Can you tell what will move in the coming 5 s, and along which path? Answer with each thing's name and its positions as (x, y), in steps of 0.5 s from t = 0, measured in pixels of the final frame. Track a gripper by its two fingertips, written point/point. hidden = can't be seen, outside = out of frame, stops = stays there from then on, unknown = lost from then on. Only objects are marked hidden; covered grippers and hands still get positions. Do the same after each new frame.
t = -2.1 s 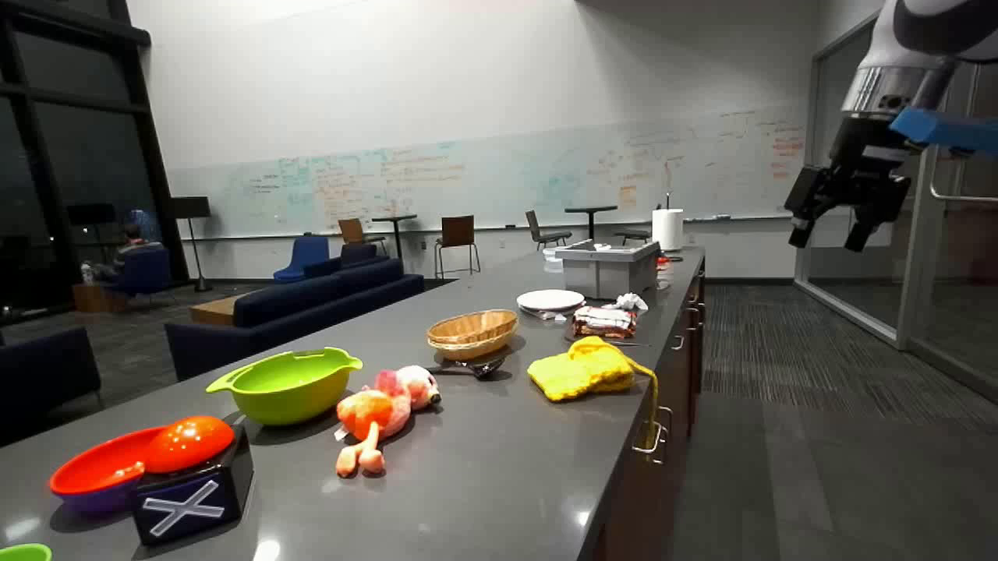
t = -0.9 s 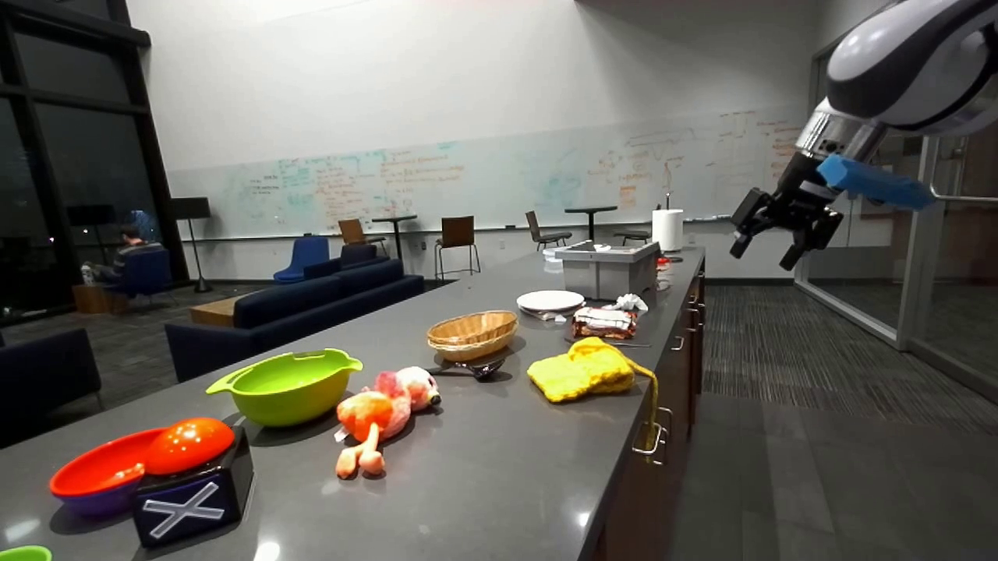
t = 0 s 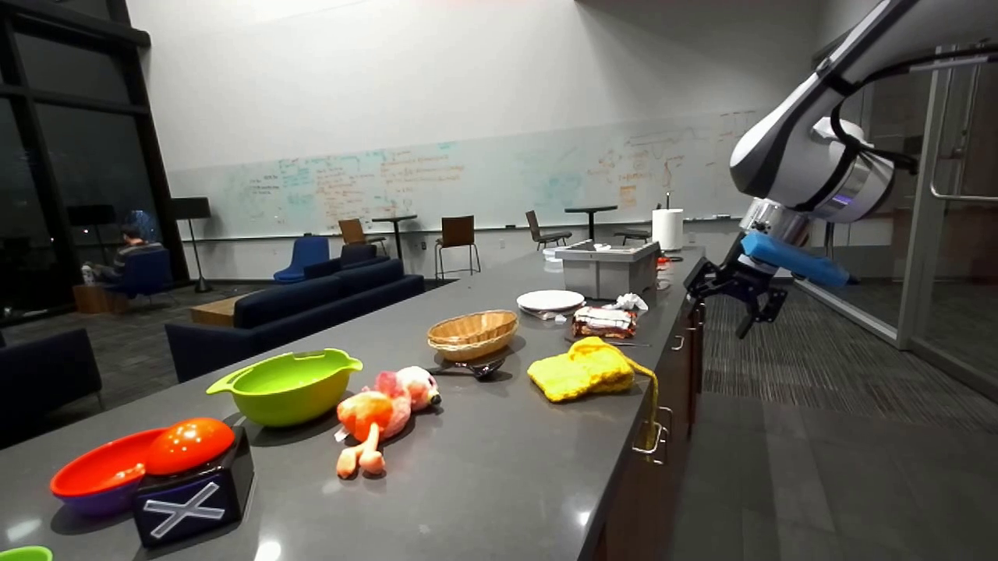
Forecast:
gripper: (736, 338)/(690, 321) (733, 343)/(687, 323) (723, 372)/(680, 343) (708, 402)/(670, 369) (701, 416)/(669, 381) (697, 424)/(672, 385) (696, 424)/(670, 385) (701, 442)/(674, 402) (700, 462)/(679, 419) (686, 460)/(674, 418) (685, 472)/(677, 430)

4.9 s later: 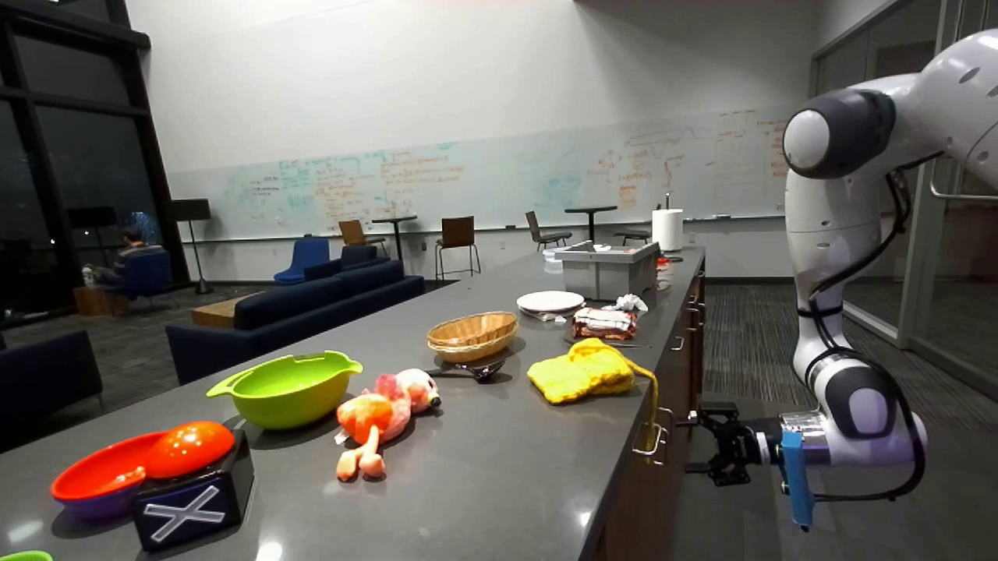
wooden drawer with metal handle: (632, 453) (632, 453) (632, 453) (632, 453) (632, 453) (632, 454) (633, 455) (637, 456) (647, 459) (656, 461) (662, 463)
gripper: (684, 468)/(676, 426) (684, 478)/(678, 436) (667, 468)/(663, 428) (653, 462)/(651, 424) (644, 451)/(643, 433) (646, 452)/(645, 446) (646, 452)/(646, 446) (656, 454)/(656, 448) (681, 461)/(680, 455) (704, 467)/(703, 460) (717, 470)/(716, 463)

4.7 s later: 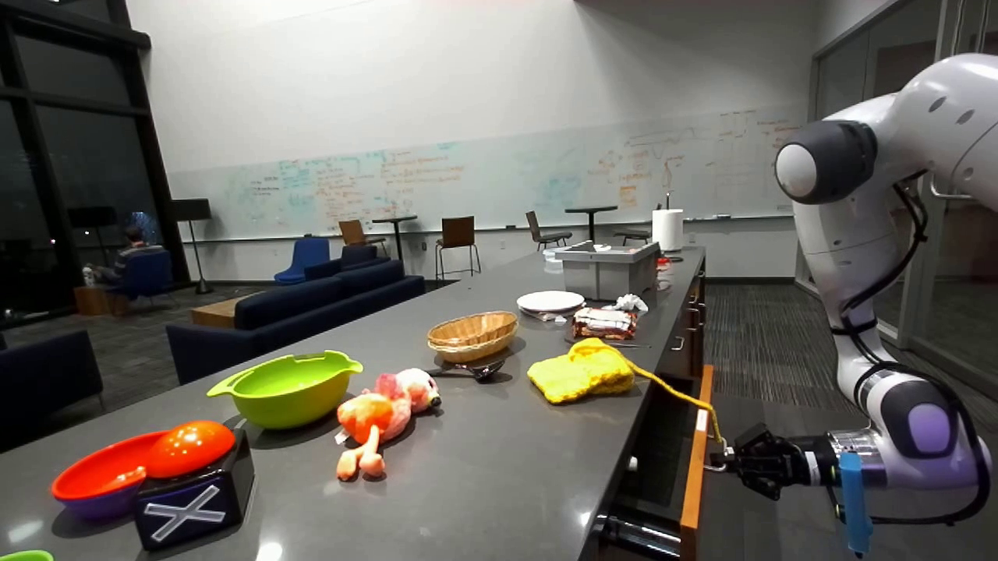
wooden drawer with metal handle: (660, 463) (663, 463) (669, 464) (674, 464) (675, 466) (678, 466) (683, 466) stops
gripper: (712, 469)/(711, 462) (720, 470)/(719, 464) (730, 473)/(728, 466) (740, 475)/(738, 468) (743, 475)/(741, 469) (746, 479)/(743, 469) (764, 503)/(752, 471) (778, 514)/(756, 471) (780, 510)/(757, 467) (792, 482)/(769, 441) (799, 428)/(778, 391)

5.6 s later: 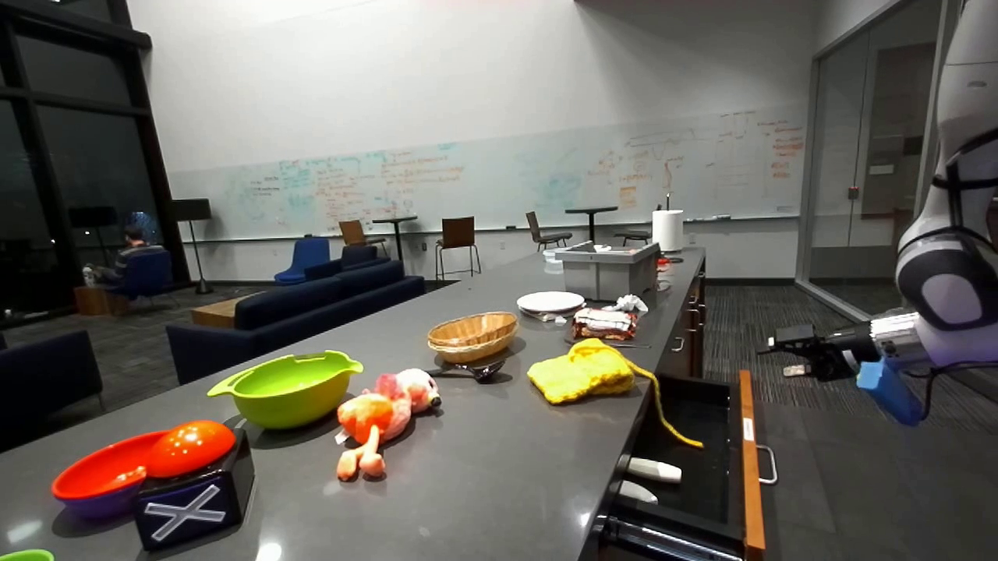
gripper: (783, 373)/(757, 352) (733, 337)/(707, 332) (728, 282)/(708, 287) (725, 248)/(706, 258) (728, 244)/(708, 255) (727, 226)/(710, 245) (692, 250)/(689, 279) (674, 276)/(688, 310) (671, 280)/(686, 313) (670, 290)/(686, 321) (653, 295)/(672, 325)

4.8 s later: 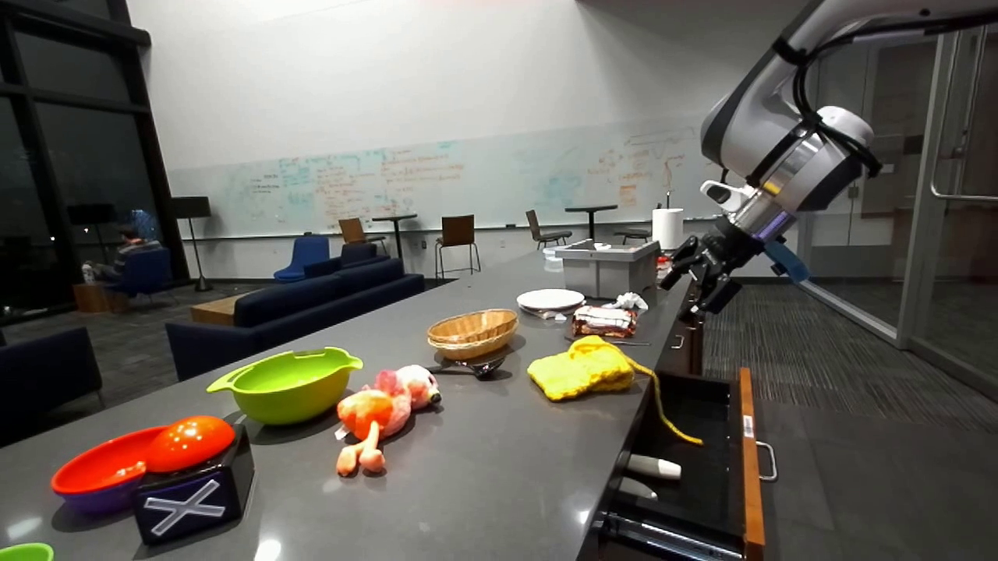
yellow knitted cloth: (585, 371) (585, 371) (585, 371) (585, 371) (585, 371) (587, 372) (589, 372) (589, 372) (608, 372) (631, 372) (653, 372)
gripper: (663, 293)/(681, 323) (633, 302)/(653, 333) (605, 309)/(624, 339) (589, 316)/(608, 346) (585, 337)/(607, 365) (591, 344)/(615, 371) (600, 358)/(627, 381) (603, 368)/(623, 383) (613, 374)/(615, 376) (625, 360)/(627, 361) (680, 355)/(682, 356)

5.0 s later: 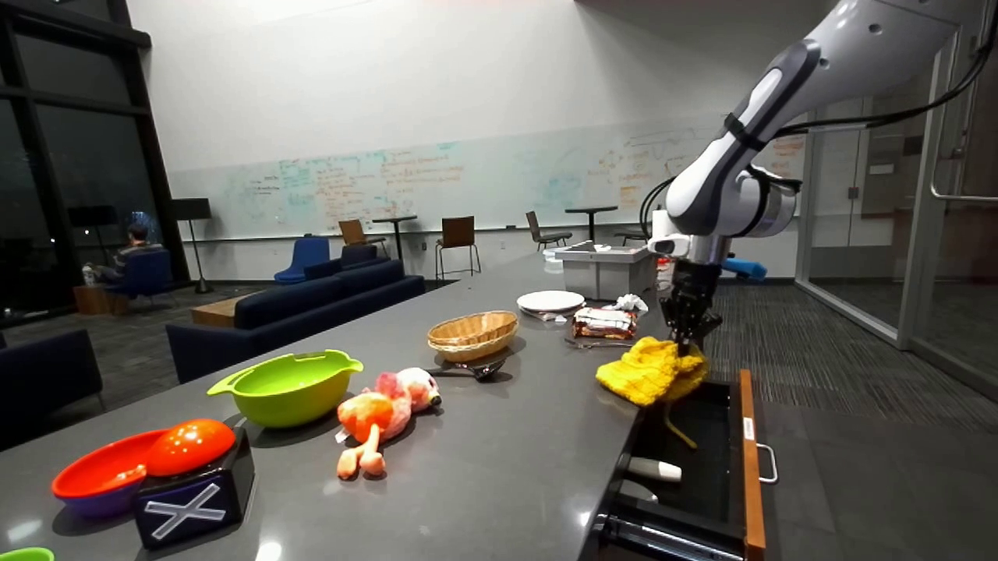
yellow knitted cloth: (653, 372) (722, 394) (720, 396) (714, 411) (707, 426) stops
gripper: (680, 355)/(682, 356) (727, 356)/(729, 357) (722, 356)/(724, 357) (703, 345)/(716, 351) (691, 335)/(723, 351) (706, 346)/(731, 363) (726, 342)/(738, 360) (756, 341)/(759, 358) (772, 354)/(773, 365) (777, 366)/(777, 367) (778, 380)/(778, 380)

